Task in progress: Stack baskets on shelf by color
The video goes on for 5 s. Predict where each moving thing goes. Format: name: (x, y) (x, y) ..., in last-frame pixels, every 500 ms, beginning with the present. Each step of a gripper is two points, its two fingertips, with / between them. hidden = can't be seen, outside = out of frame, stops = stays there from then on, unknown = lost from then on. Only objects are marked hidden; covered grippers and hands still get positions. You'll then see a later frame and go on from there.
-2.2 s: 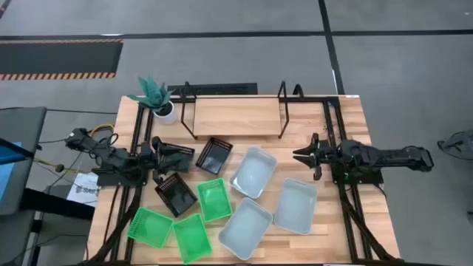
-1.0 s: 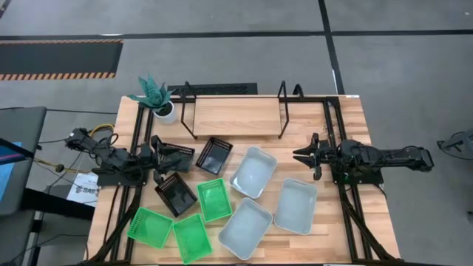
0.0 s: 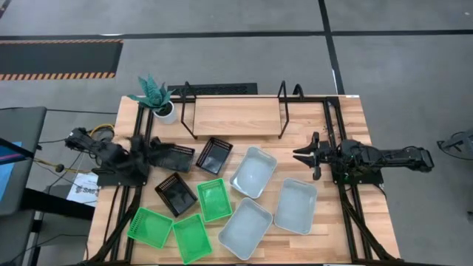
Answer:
robot's left gripper: (174, 143)/(171, 149) (175, 135)/(177, 141) (178, 147)/(182, 151) (179, 142)/(183, 146) (179, 139)/(183, 143) (177, 139)/(182, 144) (188, 144)/(193, 150) (233, 138)/(235, 146) (255, 146)/(255, 155) (263, 148)/(263, 157) (261, 150)/(260, 159)
robot's right gripper: (293, 156)/(293, 151) (293, 156)/(293, 151) (294, 152)/(293, 152) (302, 136)/(301, 135) (306, 160)/(309, 154) (303, 183)/(307, 171) (302, 185)/(307, 174) (303, 188)/(308, 177) (303, 188)/(308, 177) (299, 190)/(304, 179) (295, 189)/(301, 178)

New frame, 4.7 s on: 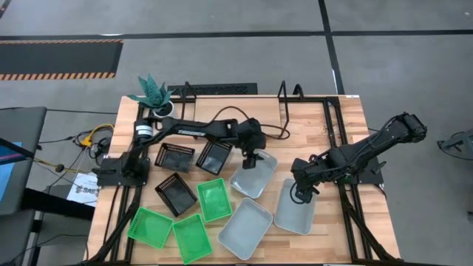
gray plastic basket: (253, 174) (253, 174) (253, 175) (257, 172) (256, 159) (239, 128) (224, 105) (216, 103) (212, 105) (209, 111) (208, 114)
robot's left gripper: (264, 149)/(263, 158) (259, 151)/(257, 160) (254, 155)/(254, 156) (258, 151)/(258, 151) (256, 135)/(256, 135) (235, 106)/(235, 106) (217, 85)/(217, 85) (212, 87)/(212, 87) (209, 88)/(209, 88) (208, 95)/(208, 95) (207, 93)/(207, 95)
robot's right gripper: (298, 190)/(303, 179) (295, 188)/(300, 177) (293, 189)/(298, 178) (292, 189)/(298, 178) (291, 187)/(297, 177) (290, 185)/(297, 175) (289, 181)/(296, 171) stops

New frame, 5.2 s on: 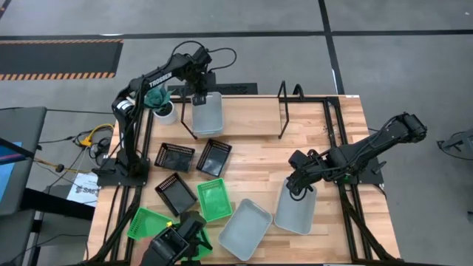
gray plastic basket: (296, 206) (296, 206) (296, 206) (293, 202) (280, 184) (261, 172) (254, 171) stops
robot's left gripper: (206, 90)/(206, 95) (210, 85)/(212, 94) (225, 115)/(225, 119) (222, 117)/(222, 125) (217, 117)/(217, 125) (225, 125)/(223, 133) (224, 144)/(220, 152) (234, 170)/(229, 177) (244, 180)/(239, 190) (242, 183)/(237, 193) (239, 187)/(237, 191)
robot's right gripper: (288, 179)/(295, 169) (291, 178)/(299, 169) (297, 183)/(306, 174) (300, 183)/(305, 175) (292, 162)/(292, 162) (270, 154)/(270, 153) (264, 141)/(271, 133) (276, 155)/(283, 146) (286, 180)/(291, 169) stops

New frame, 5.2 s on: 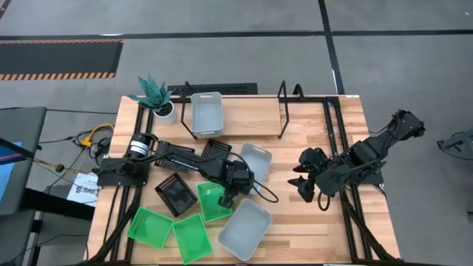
gray plastic basket: (253, 169) (253, 148) (217, 99) (205, 96) (204, 101) (205, 104) (206, 108) stops
robot's left gripper: (239, 189)/(239, 189) (244, 175)/(244, 175) (217, 127)/(217, 127) (205, 122)/(205, 122) (205, 128)/(205, 128) (204, 128)/(204, 128) (206, 130)/(206, 130) (206, 125)/(206, 133) (206, 151)/(206, 152) (201, 146)/(201, 146) (202, 133)/(202, 133)

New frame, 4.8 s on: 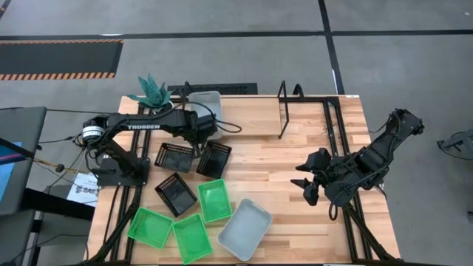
gray plastic basket: (245, 228) (245, 228) (245, 228) (245, 228) (245, 228) (244, 228) (246, 219) (241, 185) (229, 136) (210, 107) (202, 97)
green slotted basket: (214, 200) (214, 200) (214, 200) (214, 200) (214, 200) (214, 200) (210, 198) (206, 195) stops
robot's left gripper: (200, 137)/(200, 137) (202, 137)/(202, 137) (213, 166)/(213, 169) (221, 210)/(215, 229) (234, 235)/(225, 253) (235, 243)/(228, 259) (233, 240)/(232, 242) (238, 225)/(238, 225) (213, 132)/(213, 132) (203, 121)/(203, 121) (199, 124)/(199, 124)

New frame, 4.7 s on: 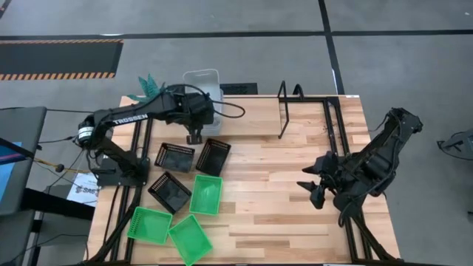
gray plastic basket: (202, 95) (202, 99) (202, 103) (205, 109) stops
black slotted basket: (170, 193) (170, 193) (170, 193) (170, 193) (170, 193) (170, 193) (170, 193) (170, 193) (171, 192) (180, 188) (194, 173)
robot's left gripper: (202, 122)/(202, 122) (198, 124)/(198, 124) (200, 125)/(200, 126) (201, 117)/(201, 127) (201, 160)/(198, 171) (194, 193)/(193, 206) (179, 196)/(184, 207) (179, 196)/(184, 206) (179, 203)/(181, 206) (187, 212)/(187, 212) (219, 171)/(219, 171)

